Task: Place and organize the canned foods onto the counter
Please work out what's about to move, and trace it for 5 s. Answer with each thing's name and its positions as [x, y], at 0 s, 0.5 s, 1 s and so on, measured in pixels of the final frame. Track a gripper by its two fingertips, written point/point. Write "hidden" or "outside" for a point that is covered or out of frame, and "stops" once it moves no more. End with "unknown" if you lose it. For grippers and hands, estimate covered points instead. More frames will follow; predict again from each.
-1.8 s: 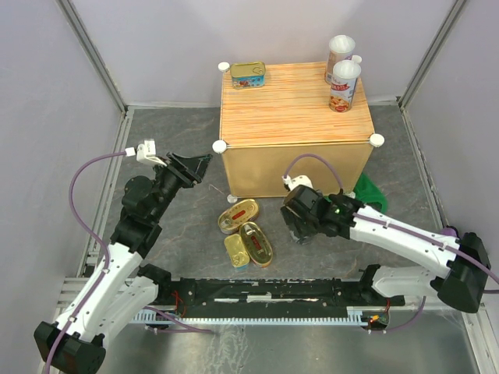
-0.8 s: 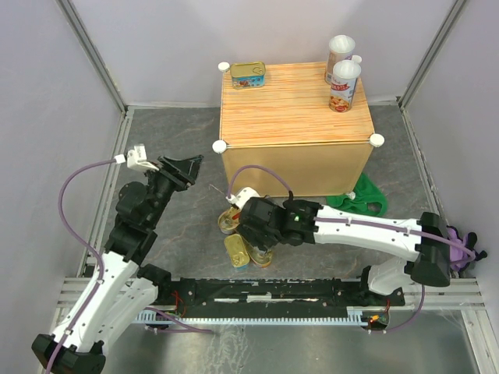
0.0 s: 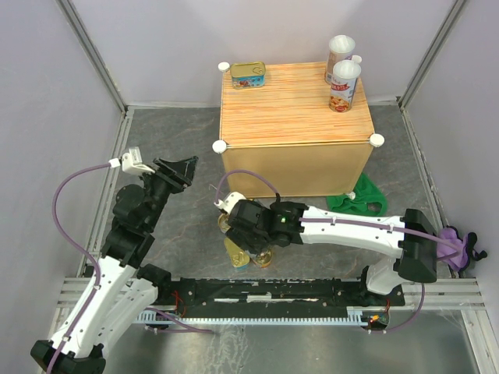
robot's left gripper: [185, 160]/[194, 156] [185, 160]/[195, 156] [189, 161]/[199, 157] [192, 164]/[202, 160] stops
robot's right gripper: [249, 247]/[264, 227] [245, 247]/[262, 226] [247, 248]/[265, 228] [245, 249]/[263, 227] [242, 247]/[260, 225] [244, 246]/[261, 226] [242, 244]/[259, 226] [240, 242]/[257, 224] [242, 244]/[259, 226] stops

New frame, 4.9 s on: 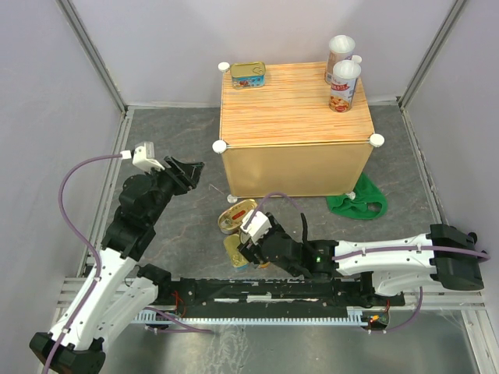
dark blue cylindrical can: [253, 242] [254, 228] [254, 214] [265, 185] [267, 144] [300, 111] [328, 109] [341, 111] [344, 112] stops
robot's right gripper: [243, 246]/[259, 227] [238, 239]/[255, 217] [238, 219]/[258, 196] [250, 188]/[275, 166] [252, 147]/[281, 129] [282, 111]/[312, 99] [316, 100]/[347, 94] [332, 100]/[361, 98] [334, 101]/[363, 100] stops

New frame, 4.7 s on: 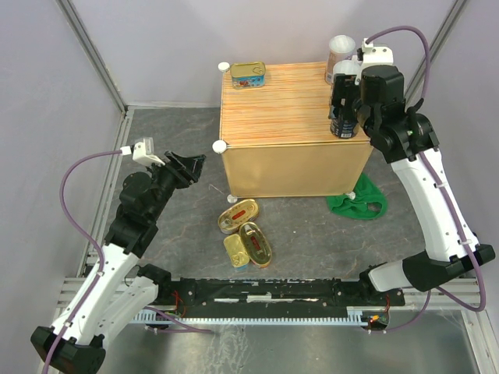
robot's left gripper: [192, 158]/[203, 155] [190, 158]/[202, 155] [188, 160]/[202, 156] [194, 169]/[208, 166] [204, 181]/[217, 179] [203, 183]/[215, 181] [201, 184]/[213, 181] [200, 184]/[212, 182] [200, 188]/[212, 185] stops
robot's right gripper: [336, 102]/[365, 101] [335, 94]/[369, 94] [339, 89]/[374, 90] [312, 94]/[348, 87] [265, 154]/[297, 137] [261, 228]/[285, 208] [257, 258]/[279, 238] [252, 266]/[274, 249] [253, 269]/[275, 253] [256, 264]/[276, 250] [250, 258]/[266, 245]

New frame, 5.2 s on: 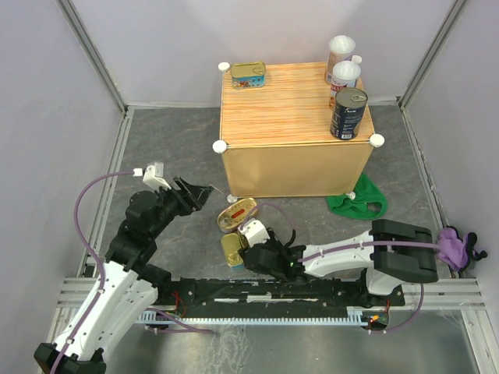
oval gold tin: [254, 243] [264, 244] [265, 239] [259, 211] [267, 163] [280, 123] [288, 105] [292, 99] stops
robot's left gripper: [198, 191]/[211, 187] [198, 190]/[210, 186] [197, 188]/[209, 185] [195, 183]/[207, 180] [194, 173]/[205, 170] [198, 168]/[210, 165] [201, 164]/[213, 161] stops
robot's right gripper: [251, 258]/[267, 245] [263, 260]/[281, 246] [263, 259]/[282, 244] [255, 232]/[277, 216] [259, 189]/[285, 173] [275, 137]/[302, 127] [282, 116]/[306, 109] [280, 109]/[304, 103] [285, 109]/[309, 105] stops

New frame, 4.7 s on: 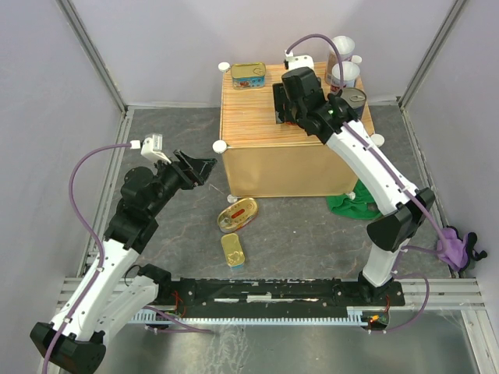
robot's left gripper: [201, 161]/[214, 159] [201, 161]/[214, 159] [200, 161]/[213, 159] [206, 172]/[218, 170] [220, 189]/[232, 190] [219, 201]/[232, 201] [208, 206]/[218, 203] [207, 211]/[215, 207] [207, 217]/[215, 212] [207, 222]/[215, 217] [208, 227]/[215, 222]
robot's right gripper: [284, 111]/[308, 107] [283, 110]/[312, 106] [282, 106]/[311, 101] [272, 103]/[304, 96] [280, 115]/[314, 106] [267, 179]/[296, 162] [262, 215]/[271, 209] [251, 217]/[261, 212] [247, 211]/[257, 208] [249, 208]/[259, 206] [250, 206]/[260, 206]

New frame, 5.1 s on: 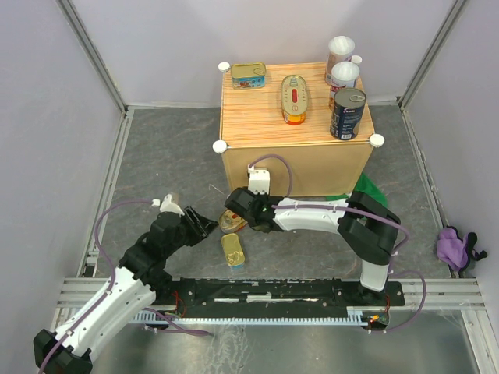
oval gold tin: [239, 216] [246, 214] [261, 217] [260, 234] [259, 240] [259, 241] [259, 241] [259, 241] [259, 241] [260, 239] [270, 228]
robot's left gripper: [209, 228]/[216, 223] [211, 230]/[218, 226] [215, 229]/[222, 224] [219, 228]/[224, 224] [217, 226]/[223, 222] [219, 221]/[225, 217] [219, 218]/[224, 214] stops
robot's right gripper: [251, 206]/[260, 206] [261, 211]/[270, 211] [275, 222]/[285, 223] [274, 245]/[284, 245] [264, 243]/[290, 233] [278, 248]/[299, 230] [267, 258]/[283, 236] [266, 256]/[281, 234] [266, 256]/[276, 238] [266, 253]/[279, 238] [271, 242]/[288, 232]

